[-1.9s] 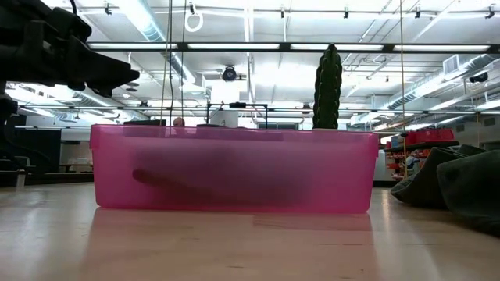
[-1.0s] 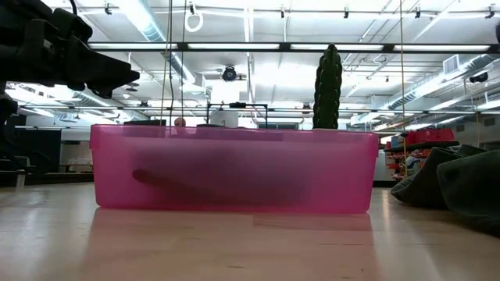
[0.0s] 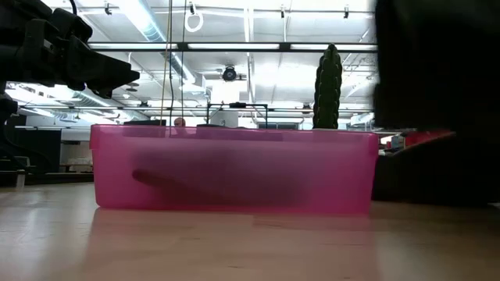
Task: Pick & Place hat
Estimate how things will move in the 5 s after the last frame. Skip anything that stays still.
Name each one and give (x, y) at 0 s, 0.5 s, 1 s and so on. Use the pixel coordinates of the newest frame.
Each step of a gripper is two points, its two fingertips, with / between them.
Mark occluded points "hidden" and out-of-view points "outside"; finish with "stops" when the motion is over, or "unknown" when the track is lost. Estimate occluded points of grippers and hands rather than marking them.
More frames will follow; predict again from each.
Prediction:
dark green cap: (441, 64) (315, 52) (266, 84) (256, 111) (247, 121) (238, 131) stops
translucent pink plastic bin: (234, 169) (234, 169) (241, 169) (246, 169) stops
robot's right gripper: outside (347, 43)/(347, 43) (295, 82)/(295, 82) (289, 138)/(284, 135) (290, 131)/(266, 117) (325, 68)/(298, 59) (402, 84)/(382, 86) (462, 136)/(433, 139) (492, 103)/(458, 120) outside/(498, 168) (495, 170)/(474, 166)

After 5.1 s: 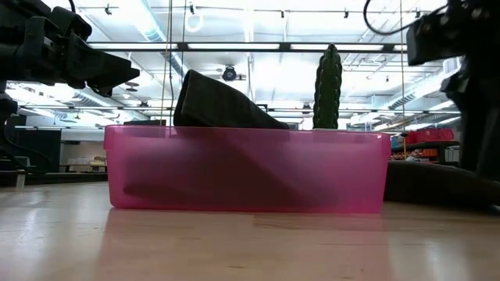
dark green cap: (238, 131) (238, 131) (238, 131) (238, 131) (238, 131) (238, 134) (238, 134) (238, 137) (230, 141) stops
dark green cap: (436, 181) (434, 180) (430, 164) (332, 58) (264, 80) (267, 84) (267, 84) (263, 96) (252, 103) (260, 95) (262, 93)
robot's right gripper: (483, 175)/(465, 169) (484, 197)/(476, 188) (488, 150)/(488, 150) (403, 54)/(403, 54) (342, 77)/(342, 77) (353, 102)/(343, 102) (305, 20)/(302, 26) (246, 112)/(246, 112) (238, 175)/(238, 175) (257, 63)/(257, 63) (266, 27)/(265, 31)

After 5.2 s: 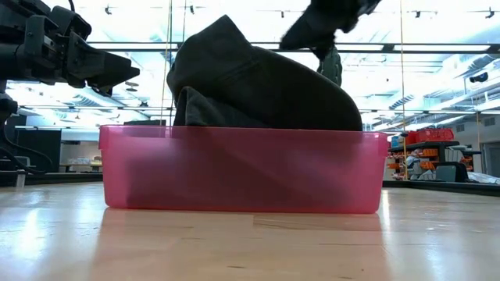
robot's right gripper: (282, 40)/(281, 44) (352, 1)/(349, 6) (398, 3)/(394, 7) (423, 3)/(419, 7) (427, 18)/(422, 21) (423, 60)/(419, 62) stops

